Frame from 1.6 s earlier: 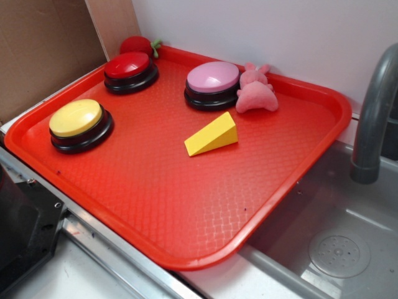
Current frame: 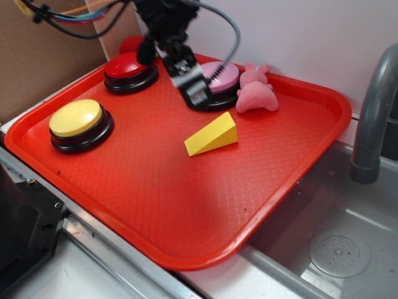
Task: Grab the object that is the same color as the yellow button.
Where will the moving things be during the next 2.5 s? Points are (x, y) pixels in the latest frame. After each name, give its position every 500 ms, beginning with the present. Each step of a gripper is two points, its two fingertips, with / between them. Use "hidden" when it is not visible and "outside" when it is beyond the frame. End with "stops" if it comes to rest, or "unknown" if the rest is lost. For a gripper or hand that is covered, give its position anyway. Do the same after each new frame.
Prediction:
yellow wedge block: (213, 135) (214, 136) (214, 136) (215, 136) (181, 100) (147, 64)
robot's right gripper: (194, 81)/(208, 103) (208, 124)/(224, 149) (215, 133)/(233, 158) (221, 134)/(237, 152) (199, 104)/(213, 120) (136, 43)/(155, 53)

